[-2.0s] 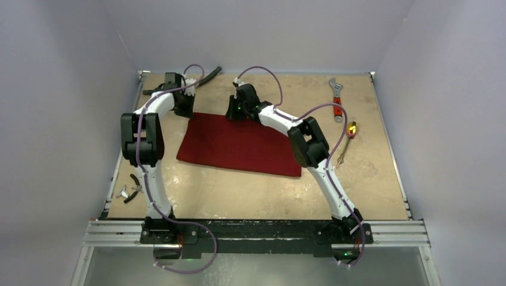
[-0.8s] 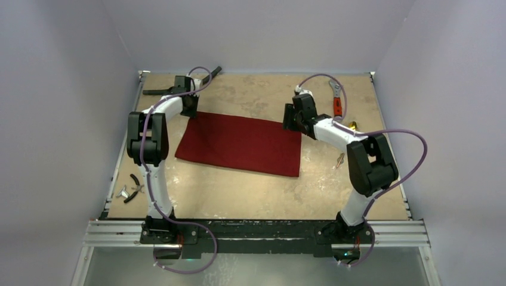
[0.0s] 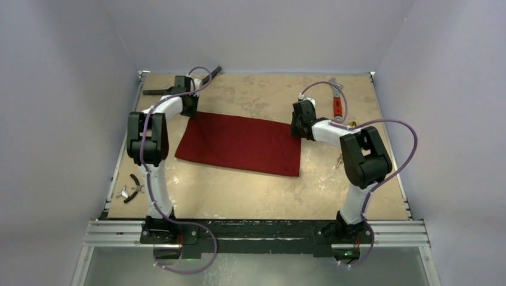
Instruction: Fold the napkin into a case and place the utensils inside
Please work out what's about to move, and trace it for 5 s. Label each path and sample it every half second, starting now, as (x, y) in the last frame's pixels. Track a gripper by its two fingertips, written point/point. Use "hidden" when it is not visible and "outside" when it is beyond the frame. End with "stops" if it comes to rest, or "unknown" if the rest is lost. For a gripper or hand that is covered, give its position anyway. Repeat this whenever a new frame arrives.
robot's left gripper: (192, 115)/(194, 116) (192, 115)/(194, 116) (192, 115)/(194, 116) (193, 115)/(195, 115) (194, 114)/(195, 114) (187, 108)/(197, 109) (199, 127)/(207, 130) (199, 124)/(207, 127) (200, 124)/(210, 128) (219, 150)/(223, 151) (219, 152)/(222, 154)
robot's right gripper: (293, 132)/(298, 133) (297, 132)/(297, 132) (294, 125)/(299, 126) (295, 127)/(296, 127) (300, 121)/(300, 121) (300, 123)/(301, 123) (278, 130)/(278, 130) (287, 123)/(288, 123) (253, 123)/(256, 123) (240, 158)/(240, 158) (240, 157)/(240, 157)

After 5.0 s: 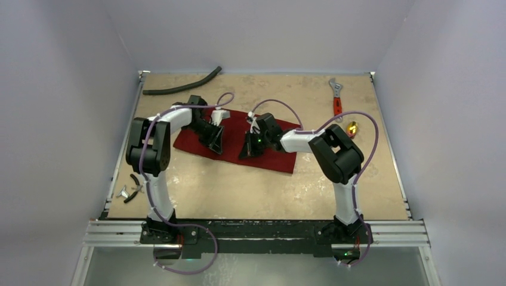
robot's left gripper: (218, 151)/(221, 153) (213, 140)/(217, 142) (221, 158)/(224, 158) (201, 151)/(203, 151) (178, 141)/(181, 142) (177, 130)/(180, 131) (192, 152)/(194, 153) (200, 153)/(203, 155) (191, 133)/(196, 136) (185, 144)/(190, 145) (185, 147)/(187, 149)
robot's right gripper: (240, 157)/(240, 157) (245, 156)/(245, 156) (245, 156)/(245, 156) (247, 157)/(247, 157) (248, 157)/(248, 157) (248, 158)/(249, 158) (267, 159)/(270, 159) (287, 157)/(298, 161) (297, 161)/(312, 167) (294, 160)/(306, 166) (297, 166)/(299, 168)

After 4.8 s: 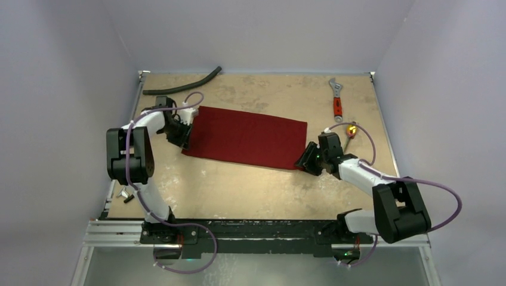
dark red cloth napkin: (248, 138) (250, 138) (253, 139) (243, 140) (236, 141) (230, 141) stops
robot's left gripper: (185, 147)/(188, 149) (194, 148)/(196, 150) (194, 148)/(199, 150) (190, 151)/(195, 153) (192, 151)/(195, 151) (193, 151)/(195, 151) (193, 151)/(195, 151) (193, 151)/(195, 151) (185, 145)/(187, 146) (211, 142)/(213, 143) (210, 159)/(212, 160)
robot's right gripper: (295, 164)/(302, 169) (303, 164)/(303, 164) (309, 143)/(309, 143) (265, 139)/(265, 139) (228, 139)/(228, 139) (215, 131)/(215, 131) (205, 149)/(205, 149) (201, 153)/(205, 152) (192, 151)/(206, 147) (243, 143)/(244, 143) (244, 163)/(246, 164)

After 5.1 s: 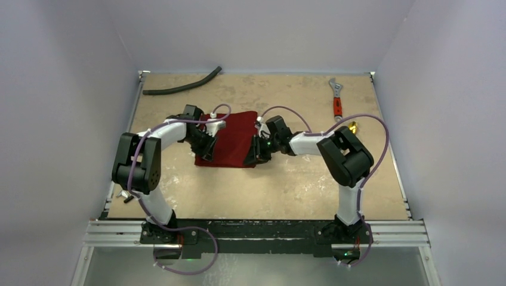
robot's left gripper: (209, 158)/(211, 160) (204, 152)/(206, 154) (202, 151)/(204, 152) (201, 150)/(202, 152) (201, 128)/(208, 133) (213, 117)/(219, 120) (217, 112)/(221, 113) (218, 112)/(221, 113) (220, 113)/(220, 113) (218, 108)/(219, 108) (216, 112)/(220, 114)
robot's right gripper: (244, 162)/(247, 163) (239, 127)/(241, 128) (246, 132)/(249, 133) (250, 128)/(251, 129) (249, 122)/(252, 124) (238, 133)/(239, 133) (237, 134)/(238, 134) (236, 139)/(236, 139) stops

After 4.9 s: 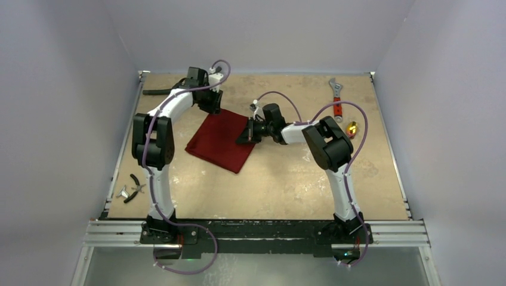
robot's left gripper: (216, 111)/(220, 113) (217, 114)/(221, 116) (219, 115)/(219, 115) (220, 116)/(221, 117) (216, 108)/(223, 110) (219, 111)/(222, 112) (220, 113)/(221, 113) (224, 114)/(224, 114) (226, 128)/(227, 128) stops
robot's right gripper: (236, 142)/(236, 142) (236, 143)/(236, 143) (236, 144)/(236, 144) (236, 144)/(236, 144) (236, 144)/(236, 144) (236, 145)/(236, 145) (236, 145)/(236, 145) (236, 145)/(236, 145) (232, 138)/(237, 140) (229, 124)/(234, 129) (231, 128)/(237, 133)

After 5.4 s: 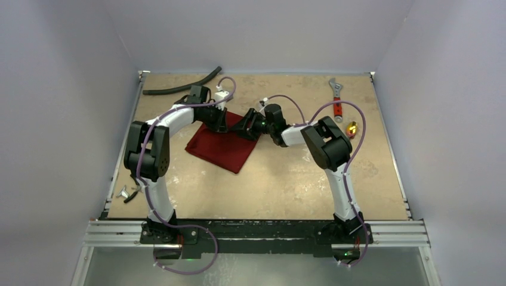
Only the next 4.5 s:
robot's left gripper: (227, 130)/(228, 130) (227, 132)/(228, 132) (215, 121)/(218, 123) (215, 126)/(218, 128) (216, 130)/(218, 132) (216, 131)/(217, 132) (213, 132)/(214, 133) (217, 129)/(220, 134) stops
robot's right gripper: (231, 128)/(237, 134) (234, 130)/(235, 132) (235, 131)/(236, 132) (233, 130)/(238, 135) (233, 129)/(238, 135) (233, 125)/(237, 130) (230, 128)/(235, 133) (234, 126)/(240, 131) (253, 119)/(259, 125) (261, 125)/(266, 131)

